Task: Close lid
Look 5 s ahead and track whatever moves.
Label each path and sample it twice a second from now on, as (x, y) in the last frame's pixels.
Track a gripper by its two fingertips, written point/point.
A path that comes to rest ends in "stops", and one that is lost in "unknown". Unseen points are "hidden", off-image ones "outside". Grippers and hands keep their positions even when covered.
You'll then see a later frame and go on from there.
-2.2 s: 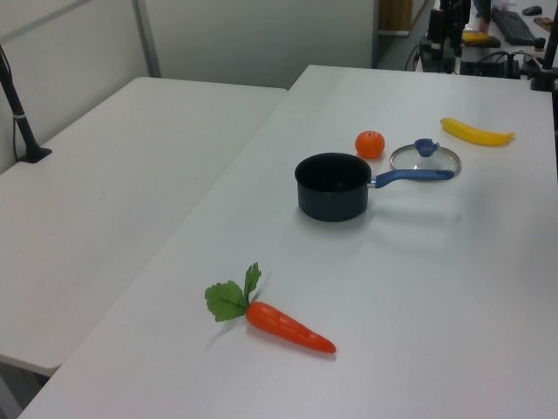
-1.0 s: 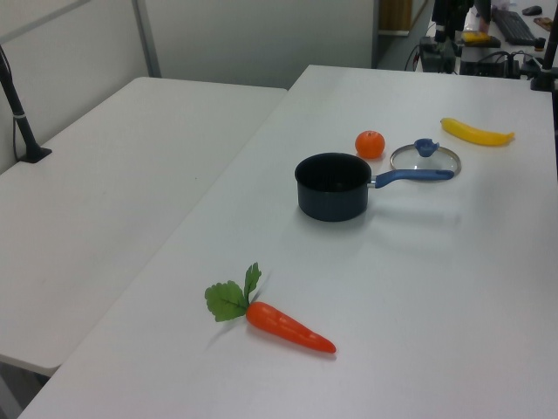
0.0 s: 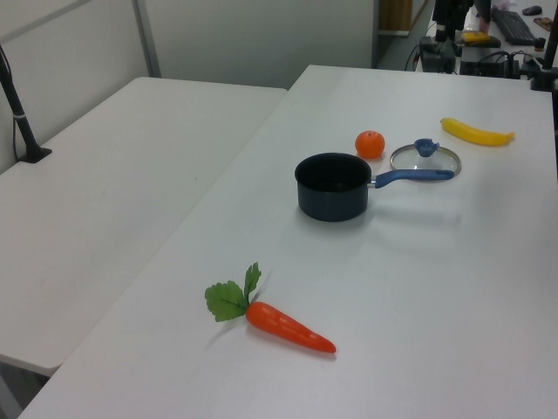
gripper: (458, 29)/(441, 41) (458, 29)/(441, 41) (458, 28)/(441, 40) (459, 27)/(443, 38) (464, 32)/(447, 44) (451, 77)/(428, 88) (446, 116)/(422, 126) (449, 126)/(425, 135) (444, 133)/(420, 142) (435, 143)/(414, 151) (432, 145)/(416, 151)

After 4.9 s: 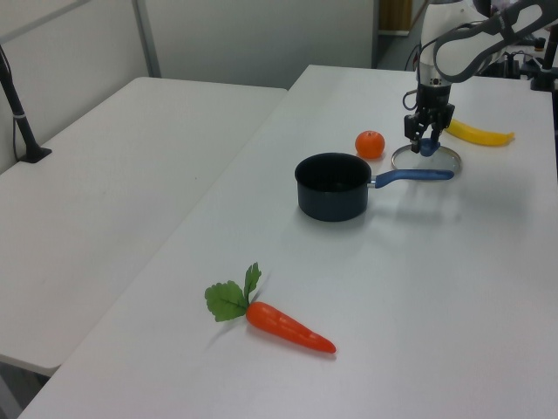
glass lid with blue knob: (426, 161) (420, 149) (410, 130) (384, 130) (361, 152) (343, 164) (333, 166) stops
gripper: (432, 145)/(416, 152) (430, 136)/(414, 141) (425, 118)/(406, 122) (395, 112)/(374, 114) (370, 139)/(349, 142) (352, 148)/(331, 151) (343, 151)/(322, 154) (343, 153)/(322, 157) (349, 149)/(316, 155) (346, 139)/(317, 147) (399, 93)/(383, 107)

